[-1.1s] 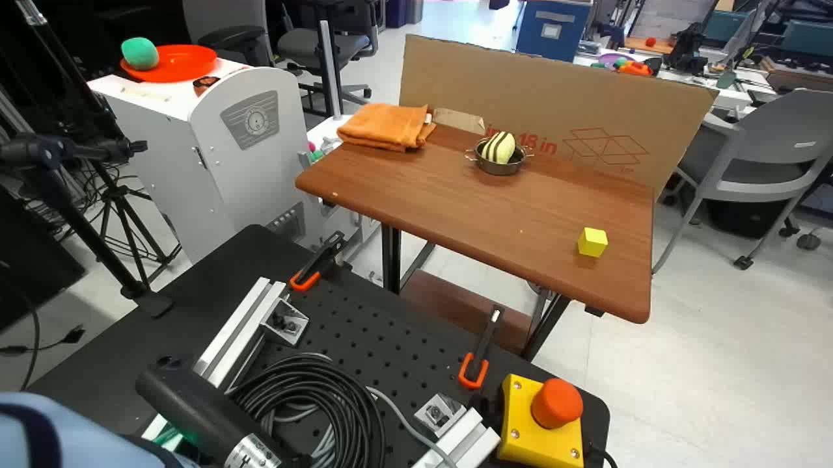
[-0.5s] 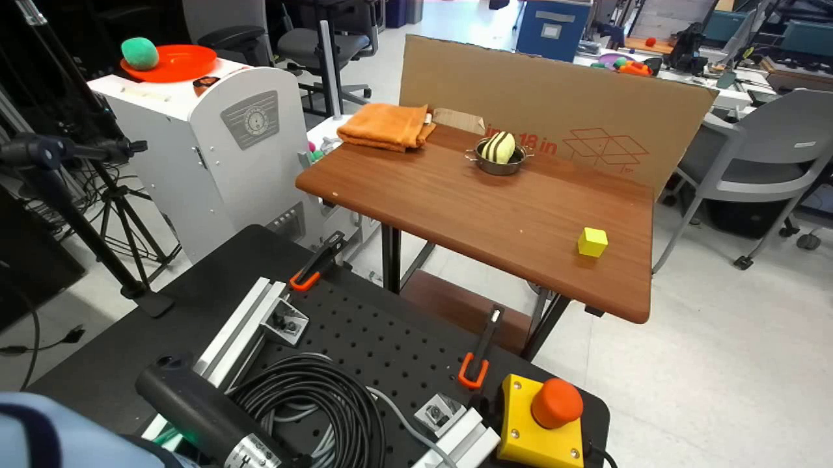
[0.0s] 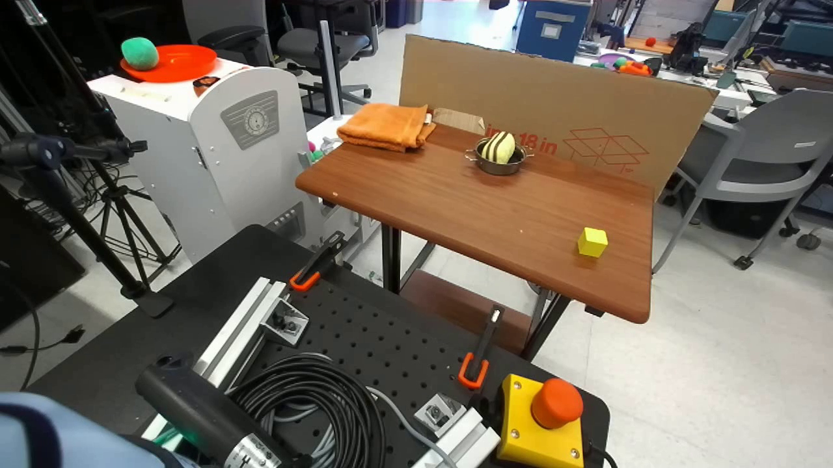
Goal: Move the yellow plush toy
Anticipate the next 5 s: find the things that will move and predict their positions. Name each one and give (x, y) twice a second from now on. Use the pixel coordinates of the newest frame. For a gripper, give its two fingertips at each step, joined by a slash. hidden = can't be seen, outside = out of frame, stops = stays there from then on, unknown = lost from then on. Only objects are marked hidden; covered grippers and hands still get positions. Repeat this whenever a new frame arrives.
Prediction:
yellow cube: (592, 242) (592, 242) (592, 242) (592, 242) (592, 242) (592, 242) (592, 242) (594, 223) (598, 186) (595, 177) (591, 178)
gripper: (496, 8)/outside (499, 9)/outside (632, 55)/(527, 42) (662, 166)/(577, 146) (635, 222)/(567, 200) (626, 246)/(564, 226) (608, 252)/(570, 241) (602, 235)/(581, 230) (610, 184)/(590, 180) (600, 185)/(583, 181) (615, 174)/(571, 165)

